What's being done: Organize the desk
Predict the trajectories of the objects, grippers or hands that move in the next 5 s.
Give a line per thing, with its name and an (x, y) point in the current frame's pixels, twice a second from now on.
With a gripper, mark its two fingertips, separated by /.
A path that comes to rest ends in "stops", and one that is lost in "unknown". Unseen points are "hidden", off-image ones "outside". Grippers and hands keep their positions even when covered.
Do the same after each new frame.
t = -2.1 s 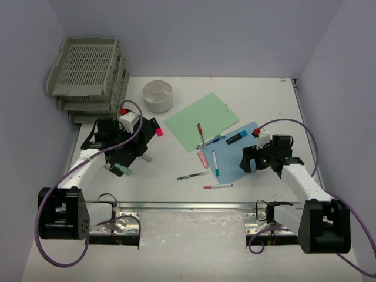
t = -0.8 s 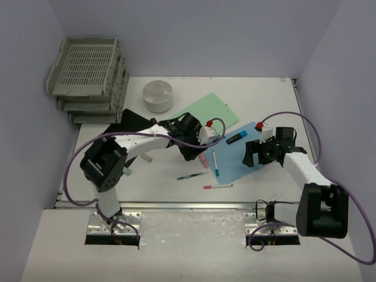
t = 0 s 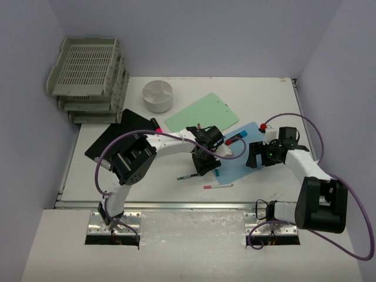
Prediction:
green gel pen: (193, 175) (192, 175) (184, 156) (167, 100) hidden (158, 78) hidden hidden (162, 86) stops
left gripper: (206, 167)/(201, 175) (205, 170)/(203, 175) (192, 149)/(194, 153) (164, 82)/(168, 84) (156, 70)/(160, 71) (154, 71)/(159, 71) (149, 73)/(161, 73) (130, 63)/(159, 62) (108, 79)/(141, 76) (98, 106)/(133, 102) (98, 110)/(132, 106)
right gripper: (248, 166)/(251, 145) (249, 166)/(253, 145) (250, 165)/(253, 144) (249, 164)/(253, 143) (249, 164)/(253, 143) (249, 164)/(253, 143) (249, 163)/(254, 142) (243, 146)/(245, 125) (217, 124)/(220, 110) (197, 123)/(206, 121) (195, 125)/(203, 124)

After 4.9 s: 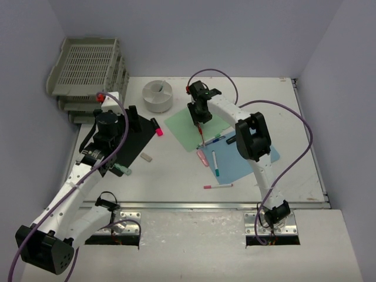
red pen: (201, 135) (202, 135) (196, 118) (176, 70) (169, 74) (162, 78) (157, 82) (155, 89) stops
left gripper: (98, 110)/(132, 106) (99, 110)/(133, 106) (114, 107)/(142, 106) (102, 108)/(121, 105) (106, 110)/(122, 118) (110, 113)/(123, 130) (112, 115)/(124, 139) (112, 115)/(124, 139) (110, 114)/(123, 138) (109, 113)/(122, 137) (110, 117)/(122, 140)
right gripper: (194, 125)/(204, 123) (196, 126)/(199, 126) (191, 109)/(194, 109) (173, 56)/(175, 58) (166, 61)/(168, 62) (159, 66)/(161, 66) (154, 72)/(157, 70) (155, 83)/(162, 78) (192, 76)/(199, 85) (218, 120)/(229, 124) (222, 133)/(233, 138)

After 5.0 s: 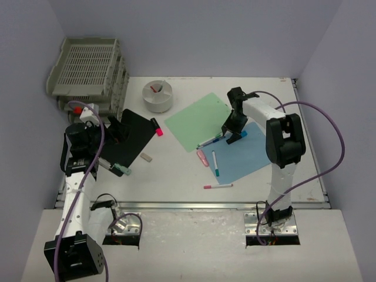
blue pen: (211, 142) (211, 142) (213, 146) (211, 139) (193, 104) (165, 58) (160, 72) (159, 78) hidden (155, 89) hidden
left gripper: (110, 117)/(122, 140) (111, 118)/(123, 141) (111, 118)/(123, 141) (111, 118)/(123, 141) (110, 118)/(122, 141) (109, 116)/(122, 140) (107, 116)/(120, 140) (107, 116)/(120, 140) (111, 117)/(123, 141) (124, 115)/(138, 139) (144, 86)/(151, 115)
right gripper: (222, 133)/(233, 138) (221, 133)/(230, 140) (222, 136)/(227, 140) (219, 129)/(222, 131) (199, 92)/(202, 94) (166, 44)/(169, 48) (159, 61)/(162, 60) (158, 67)/(161, 66) (161, 80)/(168, 79) (192, 77)/(197, 92) (230, 120)/(233, 100)

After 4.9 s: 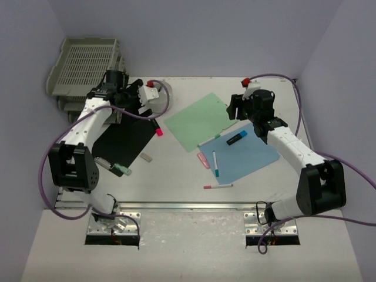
black highlighter with pink cap: (157, 127) hidden hidden hidden hidden hidden hidden hidden (166, 94) stops
left gripper: (139, 81)/(150, 112) (173, 118)/(156, 140) (174, 126)/(160, 142) (173, 128)/(163, 139) (172, 126)/(167, 131) (170, 96)/(173, 101) (168, 85)/(174, 90) (166, 86)/(172, 90) (162, 75)/(174, 92) (158, 63)/(175, 92) (156, 69)/(177, 94)
right gripper: (229, 118)/(232, 98) (236, 135)/(243, 115) (240, 135)/(249, 115) (244, 132)/(255, 112) (244, 130)/(257, 109) (245, 127)/(258, 107) (245, 126)/(258, 106) (245, 126)/(258, 106) (251, 128)/(266, 132) (251, 130)/(266, 144) (242, 123)/(256, 138)

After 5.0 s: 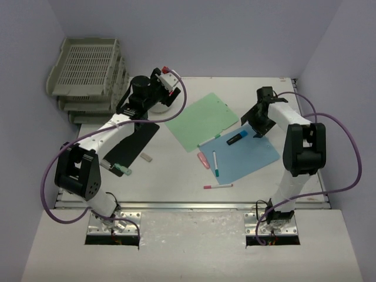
black highlighter with blue cap: (237, 137) (235, 138) (231, 129) (220, 99) (195, 72) (174, 71) (173, 72) (172, 79) hidden (165, 98) (165, 98)
left gripper: (156, 69)/(177, 94) (154, 72)/(176, 95) (156, 79)/(176, 99) (157, 87)/(173, 104) (139, 83)/(160, 100) (127, 82)/(151, 98) (125, 83)/(148, 98) (124, 84)/(147, 100) (124, 86)/(146, 102) (124, 94)/(144, 108) (124, 106)/(139, 117)
right gripper: (241, 123)/(256, 137) (239, 127)/(247, 136) (234, 120)/(239, 126) (221, 90)/(225, 94) (195, 65)/(199, 68) (172, 66)/(177, 68) (171, 68)/(176, 70) (169, 77)/(174, 81) (165, 86)/(169, 96) (182, 85)/(189, 100) (211, 121)/(214, 142)

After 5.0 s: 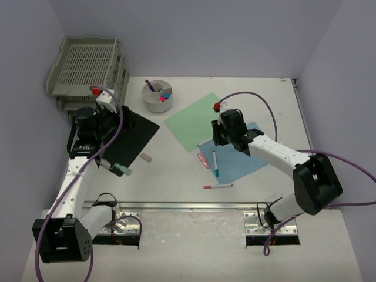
white marker with pink cap: (218, 186) (218, 186) (218, 186) (215, 182) (207, 174) (200, 166) (185, 97) (173, 70) (169, 77) (167, 90) (166, 93)
left gripper: (125, 106)/(139, 118) (125, 109)/(137, 122) (125, 110)/(136, 123) (125, 110)/(136, 124) (125, 110)/(136, 124) (125, 110)/(136, 124) (127, 110)/(138, 127) (129, 108)/(140, 125) (130, 108)/(140, 125) (130, 108)/(140, 126) (129, 105)/(139, 122)
right gripper: (213, 124)/(216, 145) (212, 148)/(220, 168) (205, 170)/(216, 184) (196, 178)/(206, 186) (191, 169)/(198, 176) (186, 161)/(190, 165) (180, 88)/(183, 91) (173, 59)/(176, 62) (169, 68)/(172, 70) (165, 74)/(170, 86) (167, 75)/(175, 89)

